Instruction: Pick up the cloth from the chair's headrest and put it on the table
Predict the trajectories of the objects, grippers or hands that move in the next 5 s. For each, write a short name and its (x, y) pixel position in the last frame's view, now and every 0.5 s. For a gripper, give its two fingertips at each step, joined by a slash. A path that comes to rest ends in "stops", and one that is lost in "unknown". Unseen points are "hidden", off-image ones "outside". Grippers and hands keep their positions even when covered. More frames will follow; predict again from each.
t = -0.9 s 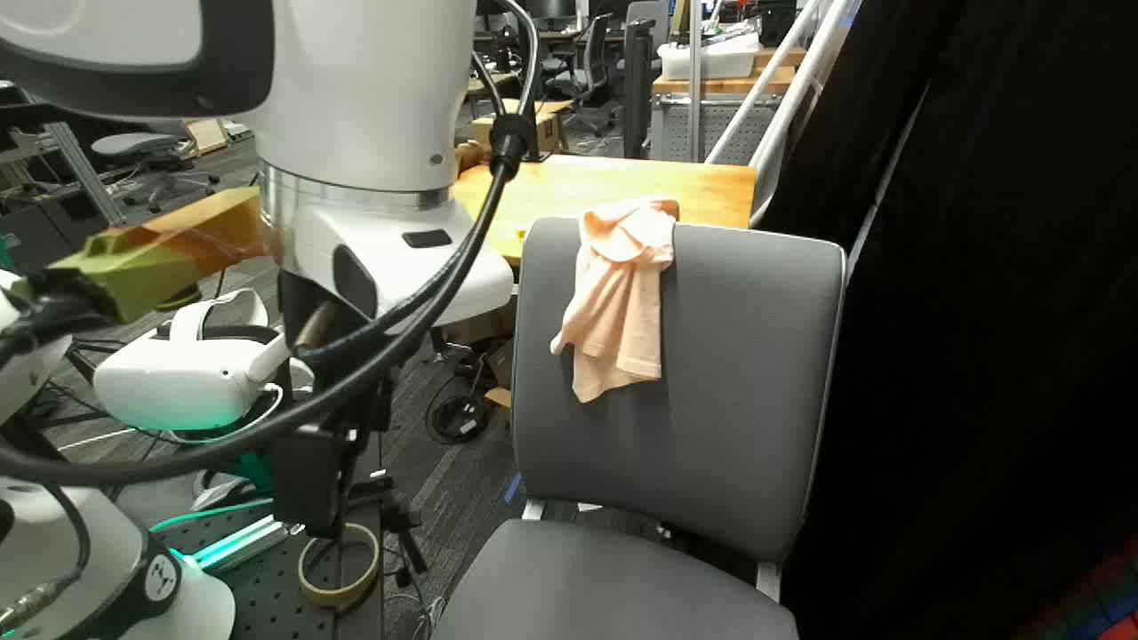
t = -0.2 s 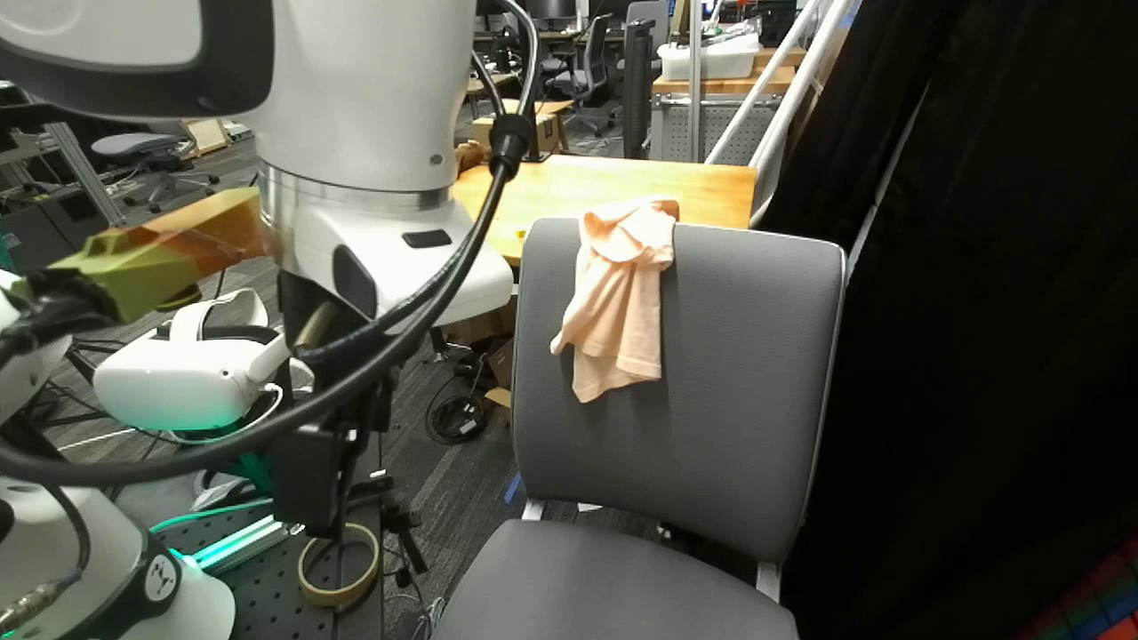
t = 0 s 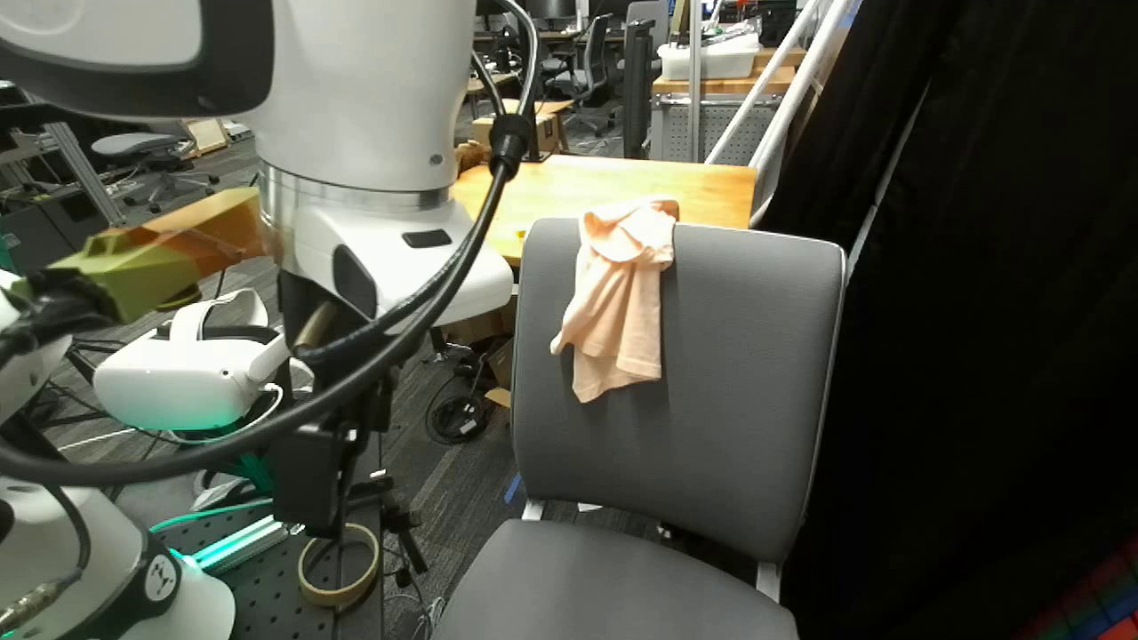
peach cloth: (617, 295) (617, 295) (617, 295) (617, 295) (617, 295) (617, 295) (617, 295) (615, 294) (612, 300) (616, 294) (633, 265)
gripper: (327, 534)/(372, 437) (418, 466)/(425, 389) (554, 353)/(505, 324) (646, 246)/(572, 246) (667, 196)/(591, 205) (660, 225)/(591, 231) (660, 234)/(599, 244) (639, 225)/(584, 231) (628, 234)/(601, 232) (650, 237)/(643, 237) (662, 219)/(656, 220)

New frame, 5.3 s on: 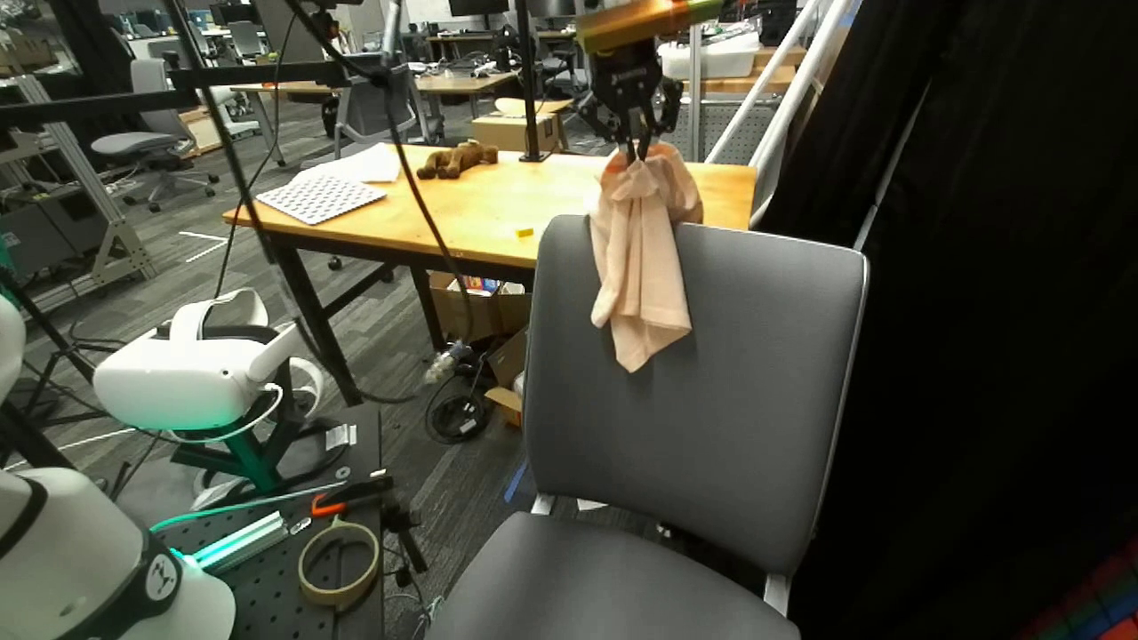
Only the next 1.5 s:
peach cloth: (642, 249) (581, 176) (553, 176) (565, 199)
gripper: (642, 167)/(636, 169) (569, 83)/(563, 86) (557, 88)/(553, 92) (573, 140)/(569, 143)

